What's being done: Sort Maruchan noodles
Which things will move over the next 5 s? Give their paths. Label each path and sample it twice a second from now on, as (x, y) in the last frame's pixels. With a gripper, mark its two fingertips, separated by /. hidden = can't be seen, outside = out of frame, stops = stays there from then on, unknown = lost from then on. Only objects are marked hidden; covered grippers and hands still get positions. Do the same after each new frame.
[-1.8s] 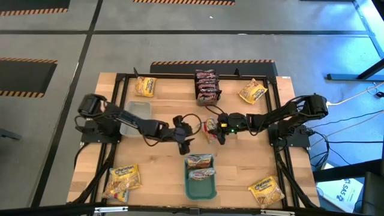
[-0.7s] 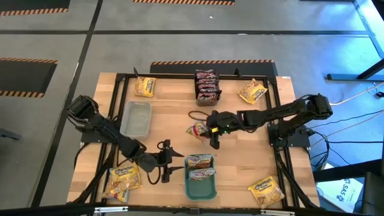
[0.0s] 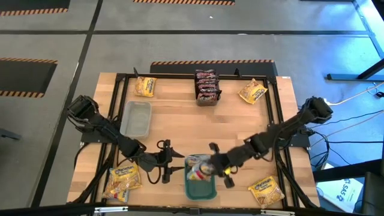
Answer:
pink and blue noodle packet: (199, 170) (199, 181) (198, 180) (198, 180) (199, 180) stops
robot's left gripper: (185, 158)/(185, 167) (184, 161)/(184, 171) (179, 168)/(179, 178) (179, 168)/(179, 178) (179, 167)/(179, 177) (180, 167)/(179, 177) (180, 166)/(180, 176) (181, 164)/(181, 174) (175, 165)/(174, 175) (178, 159)/(178, 169) (180, 153)/(180, 163)
robot's right gripper: (204, 175)/(202, 170) (202, 185)/(200, 180) (199, 189)/(198, 184) (201, 187)/(200, 182) (202, 183)/(202, 178) (200, 184)/(199, 174) (198, 178)/(197, 167) (196, 179)/(193, 168) (202, 189)/(197, 177) (199, 182)/(197, 169) (193, 164)/(193, 152)

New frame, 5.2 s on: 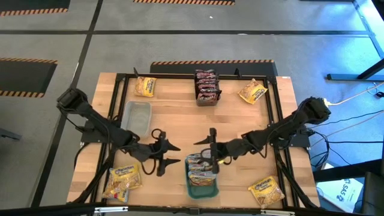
pink and blue noodle packet: (116, 190) (116, 190) hidden hidden hidden (121, 184) (125, 181) (130, 179) (136, 177) (140, 175) (142, 173)
yellow noodle packet: (125, 178) (125, 178) (125, 178) (134, 171) (143, 164) (150, 159) (150, 159) (151, 158) (151, 156) (152, 154) (153, 153)
robot's left gripper: (181, 150)/(181, 160) (151, 164)/(154, 172) (113, 194)/(119, 200) (133, 177)/(137, 184) (129, 183)/(133, 191) (110, 192)/(113, 201) (123, 189)/(125, 198) (138, 182)/(141, 191) (138, 184)/(140, 193) (133, 179)/(136, 187) (135, 180)/(138, 188)
robot's right gripper: (195, 159)/(194, 147) (202, 156)/(201, 145) (201, 156)/(200, 144) (201, 157)/(200, 145) (200, 154)/(199, 142) (200, 154)/(199, 142) (199, 154)/(199, 142) (200, 157)/(199, 145) (193, 165)/(191, 153) (165, 176)/(165, 164) (153, 179)/(155, 170)

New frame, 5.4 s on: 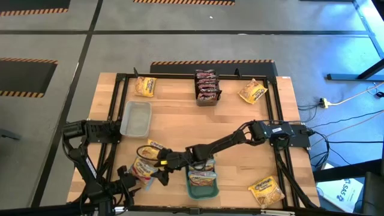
pink and blue noodle packet: (144, 172) (145, 168) (146, 166) (146, 166) (148, 173) (142, 178) (140, 177) (143, 172) (145, 166) (146, 164) (146, 163)
yellow noodle packet: (153, 152) (153, 151) (154, 151) (154, 151) (154, 151) (155, 151) (157, 150) (157, 150) (157, 148) (158, 146) (158, 145)
robot's left gripper: (139, 179)/(141, 188) (143, 176)/(146, 185) (141, 180)/(143, 189) (143, 174)/(147, 181) (146, 178)/(149, 186) (136, 181)/(137, 190) (133, 184)/(135, 193) (141, 182)/(143, 190) (149, 176)/(152, 185) (157, 167)/(159, 176) (158, 166)/(161, 175)
robot's right gripper: (150, 175)/(154, 166) (151, 170)/(156, 160) (150, 171)/(154, 160) (149, 166)/(153, 154) (149, 168)/(153, 157) (153, 175)/(157, 165) (149, 175)/(153, 165) (152, 178)/(153, 167) (162, 171)/(163, 159) (167, 167)/(168, 154) (166, 169)/(168, 157)

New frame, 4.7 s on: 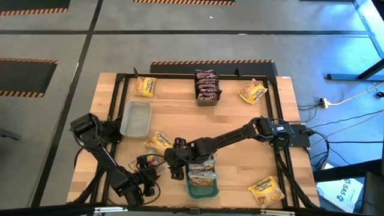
pink and blue noodle packet: (146, 163) (146, 163) (147, 166) (146, 167) (147, 168) (148, 169) (149, 169) (150, 168) (151, 167) (156, 167) (160, 167)
robot's left gripper: (158, 166)/(160, 175) (156, 171)/(158, 180) (131, 161)/(137, 167) (132, 156)/(137, 162) (134, 156)/(139, 163) (140, 162)/(144, 170) (143, 163)/(145, 168) (145, 164)/(146, 166) (145, 165)/(145, 165) (148, 168)/(148, 168) (151, 168)/(151, 168)
robot's right gripper: (169, 167)/(171, 154) (164, 168)/(167, 156) (157, 175)/(159, 164) (156, 178)/(156, 165) (156, 178)/(156, 165) (156, 178)/(157, 165) (156, 177)/(156, 165) (156, 177)/(157, 165) (160, 178)/(160, 165) (172, 182)/(170, 169) (179, 181)/(178, 166)

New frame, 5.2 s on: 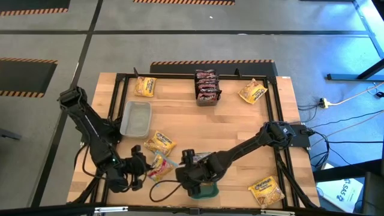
pink and blue noodle packet: (161, 167) (176, 174) (192, 176) (206, 176) (209, 179) (205, 183) (203, 187) (202, 190) stops
robot's left gripper: (154, 168)/(154, 168) (167, 175)/(167, 175) (182, 176)/(182, 176) (198, 173)/(198, 173) (200, 184)/(200, 184) (195, 183)/(195, 183) (199, 185)/(197, 191) (196, 183)/(194, 191) (181, 167)/(181, 175) (172, 142)/(173, 149) (170, 130)/(173, 135)
robot's right gripper: (182, 180)/(181, 166) (194, 180)/(193, 165) (214, 174)/(214, 160) (222, 172)/(221, 159) (226, 176)/(225, 163) (225, 174)/(224, 161) (225, 173)/(224, 160) (225, 173)/(224, 160) (218, 163)/(219, 151) (207, 139)/(210, 128) (201, 130)/(205, 120)

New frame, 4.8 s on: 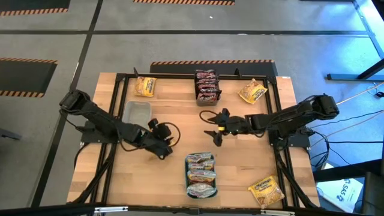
yellow noodle packet: (160, 145) (160, 146) (160, 146) (160, 146) (159, 145) (158, 145) (160, 147) (165, 150) stops
pink and blue noodle packet: (201, 166) (201, 166) (201, 166) (201, 166) (207, 167) stops
pink and blue noodle packet: (199, 158) (199, 158) (199, 158) (199, 158) (207, 159) stops
robot's left gripper: (171, 132)/(173, 137) (168, 131)/(172, 136) (181, 142)/(184, 147) (184, 160)/(184, 166) (193, 158)/(194, 165) (170, 145)/(173, 151) (162, 142)/(166, 147) (169, 149)/(171, 155) (166, 148)/(168, 154) (163, 148)/(165, 155) (163, 153)/(165, 159)
robot's right gripper: (204, 131)/(208, 121) (196, 129)/(200, 120) (196, 132)/(200, 122) (197, 135)/(199, 125) (197, 135)/(199, 125) (188, 134)/(191, 125) (175, 133)/(179, 124) (175, 136)/(179, 127) (175, 136)/(179, 128) (175, 139)/(180, 130) (175, 145)/(179, 137)

